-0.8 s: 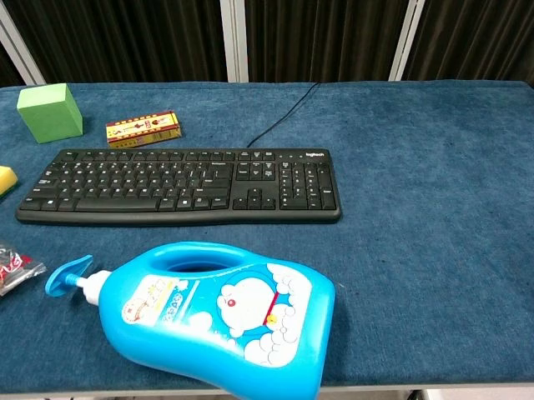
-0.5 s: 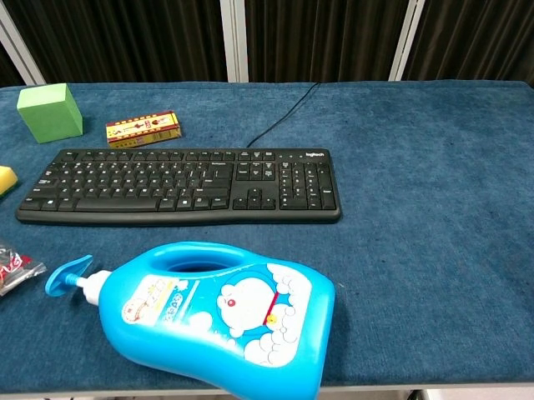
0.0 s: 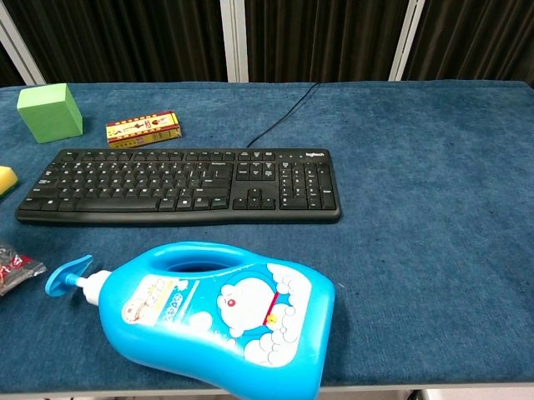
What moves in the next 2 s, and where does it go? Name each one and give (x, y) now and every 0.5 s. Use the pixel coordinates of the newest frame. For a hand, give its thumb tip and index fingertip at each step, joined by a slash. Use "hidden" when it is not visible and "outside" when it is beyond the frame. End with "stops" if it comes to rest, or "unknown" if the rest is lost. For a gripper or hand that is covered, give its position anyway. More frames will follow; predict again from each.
five-fingered robot hand: outside outside (141, 178)/(179, 161) (144, 189)/(180, 174) (146, 191)/(180, 176)

